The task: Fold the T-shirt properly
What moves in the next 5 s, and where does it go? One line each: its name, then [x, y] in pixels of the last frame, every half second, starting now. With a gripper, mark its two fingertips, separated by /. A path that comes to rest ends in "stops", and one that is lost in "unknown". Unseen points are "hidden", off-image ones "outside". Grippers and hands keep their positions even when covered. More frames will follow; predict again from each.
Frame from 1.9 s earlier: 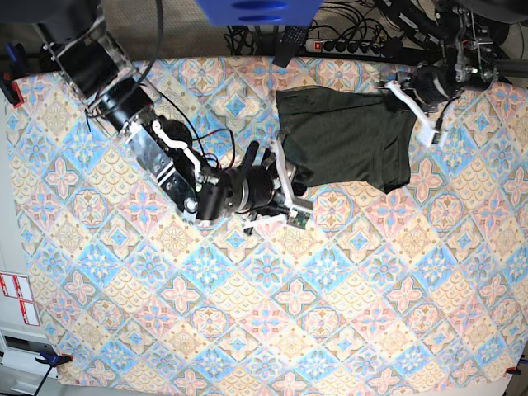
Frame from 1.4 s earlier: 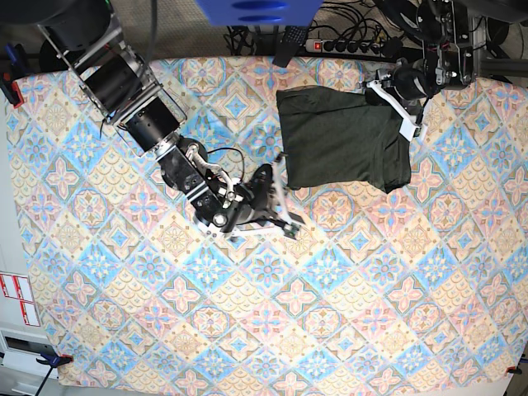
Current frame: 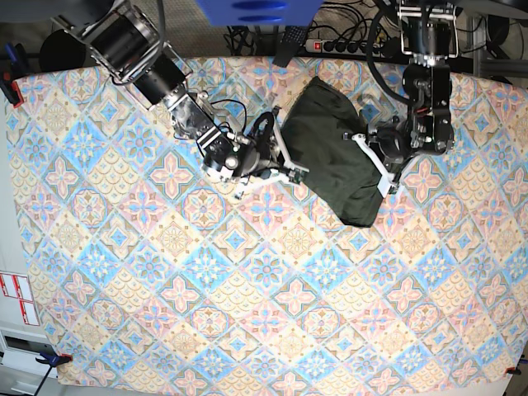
dark green folded T-shirt: [334, 152] [315, 169] [312, 185] [312, 185] [312, 185] [313, 185] [315, 185] [293, 194] [252, 209] [186, 221] [172, 219]
robot's left gripper: [358, 139]/[358, 139] [346, 173]/[345, 172] [344, 201]/[343, 201] [403, 205]/[402, 206] [413, 179]/[412, 179] stops
robot's right gripper: [264, 145]/[262, 148] [232, 131]/[230, 134] [219, 137]/[217, 140] [252, 148]/[250, 151] [305, 160]/[303, 163] [314, 154]/[312, 156] [315, 147]/[314, 149] [291, 158]/[290, 159] [227, 183]/[226, 184] [161, 194]/[160, 194] [143, 195]/[142, 196]

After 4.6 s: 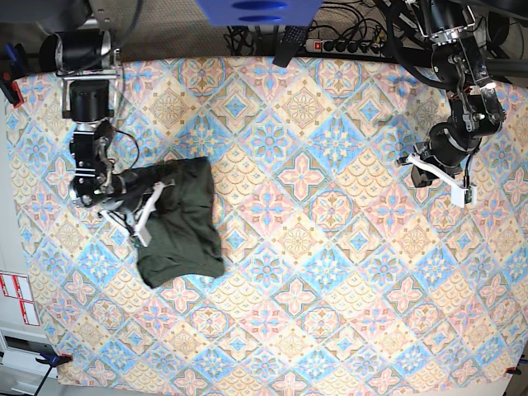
dark green folded T-shirt: [174, 222] [172, 218] [169, 215] [168, 213] stops
robot's left gripper: [412, 178]/[411, 178] [412, 177]/[411, 177] [411, 177]/[411, 177] [411, 177]/[410, 177] [407, 177]/[406, 177] [407, 169]/[406, 169] [406, 165]/[405, 165] [404, 154]/[403, 154] [439, 122]/[438, 122] [438, 61]/[438, 61] [423, 29]/[422, 29]
robot's right gripper: [152, 194]/[151, 194] [145, 191]/[144, 191] [171, 179]/[170, 180] [178, 186]/[177, 187] [166, 166]/[165, 166] [142, 178]/[141, 178] [139, 165]/[138, 165] [115, 172]/[114, 172] [92, 139]/[91, 140] [89, 65]/[88, 65] [107, 22]/[106, 23]

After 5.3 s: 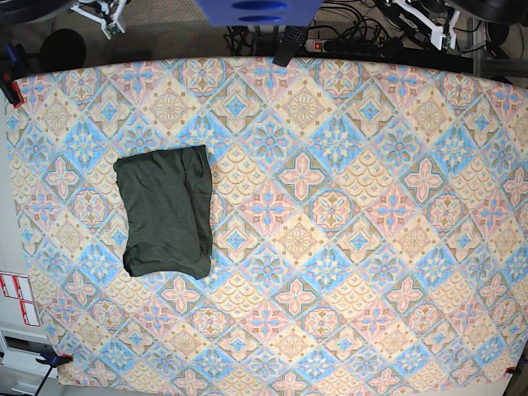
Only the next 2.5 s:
robot's left gripper: [401, 8]/[401, 8] outside [350, 0]/[350, 0] [331, 6]/[330, 6] [333, 14]/[332, 14] [325, 14]/[324, 13]
robot's right gripper: outside outside outside outside [192, 0]/outside outside

